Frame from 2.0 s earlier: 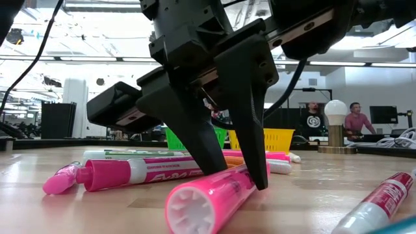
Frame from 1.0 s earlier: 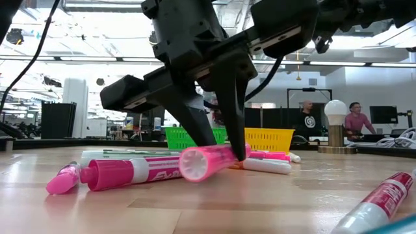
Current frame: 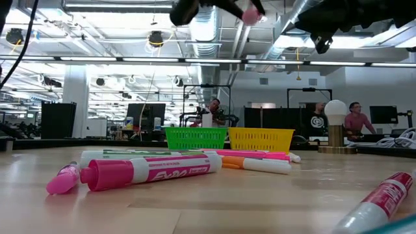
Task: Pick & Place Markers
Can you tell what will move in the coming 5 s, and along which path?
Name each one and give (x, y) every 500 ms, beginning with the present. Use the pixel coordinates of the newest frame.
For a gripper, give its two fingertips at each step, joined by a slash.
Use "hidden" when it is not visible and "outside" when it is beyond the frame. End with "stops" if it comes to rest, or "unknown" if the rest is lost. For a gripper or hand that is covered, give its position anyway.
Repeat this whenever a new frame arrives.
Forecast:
thick pink highlighter: (252, 16) (255, 37) (260, 42) (270, 30) (276, 20) (278, 16) (277, 17) (277, 17) (277, 23) (277, 30) (277, 35)
robot's left gripper: (253, 23)/(261, 15) (256, 43)/(262, 37) (261, 43)/(266, 38) (269, 30)/(273, 24) (275, 21)/(279, 14) (277, 18)/(281, 11) (277, 17)/(281, 10) (276, 18)/(281, 10) (273, 21)/outside (224, 9)/outside (190, 16)/outside
robot's right gripper: (298, 20)/(295, 25) (297, 19)/(294, 25) (292, 26)/(291, 31) (292, 26)/(290, 32) (289, 5)/(285, 34) (271, 7)/(268, 37) (268, 12)/(267, 34) (268, 21)/(268, 25) (268, 22)/(268, 26) (269, 39)/(270, 43) (269, 44)/(269, 47)

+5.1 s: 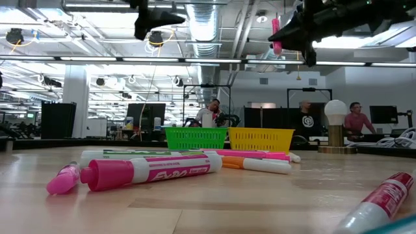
thick pink highlighter: (277, 36) (265, 44) (252, 86) (252, 114) (254, 123) hidden hidden hidden hidden hidden hidden
robot's left gripper: (185, 20)/outside (176, 31)/(178, 6) (162, 25)/outside (154, 29)/(151, 2) (154, 30)/(152, 3) (154, 29)/(152, 3) (154, 29)/(152, 3) (154, 29)/(152, 2) (155, 24)/outside outside outside
robot's right gripper: (269, 42)/(269, 45) (260, 53)/(261, 55) (254, 96)/(255, 96) (257, 127)/(257, 127) (261, 131)/(261, 130) (262, 130)/(262, 128) (260, 106)/(261, 105) (259, 57)/(259, 63) (280, 9)/(272, 23) (265, 46)/(256, 57) (246, 129)/(240, 131)

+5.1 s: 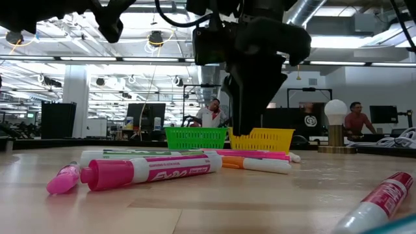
long pink highlighter: (246, 155) (246, 155) (246, 155) (254, 155) (261, 155) (263, 154) (263, 154) (269, 154) (271, 153) (246, 99) hidden
slim white marker: (285, 156) (285, 156) (285, 156) hidden hidden (299, 156) stops
robot's left gripper: outside outside outside outside outside outside outside outside outside outside (120, 1)/outside
robot's right gripper: (245, 132)/(239, 134) (238, 131)/(234, 133) (231, 129)/(227, 131) (230, 148)/(227, 149) (238, 148)/(235, 148) (251, 141)/(248, 140) (242, 143)/(240, 142) (257, 161)/(254, 159) (255, 160)/(254, 160) (229, 120)/(228, 121) outside

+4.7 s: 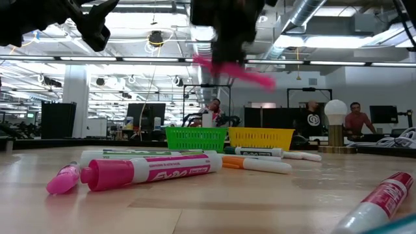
long pink highlighter: (234, 72) hidden (268, 0) (255, 36) (246, 68) (247, 114) hidden hidden hidden hidden hidden
robot's left gripper: outside (121, 1)/outside (121, 1)/outside (121, 1)/outside outside outside outside outside outside outside outside
robot's right gripper: (217, 67)/(216, 72) outside outside (235, 47)/(236, 47) (236, 66)/(237, 66) (236, 114)/(237, 114) (241, 131)/(242, 131) (244, 135)/(244, 135) (240, 135)/(242, 134) (235, 112)/(237, 113) (241, 50)/(240, 57)

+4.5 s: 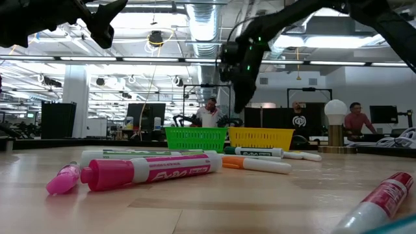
robot's left gripper: outside outside outside outside outside outside outside outside outside (161, 102)/(184, 74) (162, 148)/(189, 120)
robot's right gripper: (235, 112)/(237, 113) (241, 50)/(240, 57) (270, 18)/(269, 28) (306, 22)/(306, 35) (321, 25)/(321, 38) (324, 25)/(325, 38) (327, 32)/(327, 44) stops

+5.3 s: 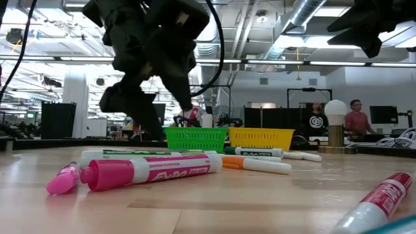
thin black-capped marker: (148, 151) (148, 151) (148, 151) (148, 151) (148, 151) (143, 151) (140, 151) stops
robot's left gripper: (162, 137)/(187, 110) (157, 149)/(178, 130) (164, 149)/(183, 133) (151, 161)/(170, 149) (153, 164)/(170, 155) (144, 168)/(158, 163) (133, 170)/(146, 166) (140, 169)/(155, 164) (144, 168)/(160, 163) (149, 166)/(165, 161) (146, 165)/(159, 163)

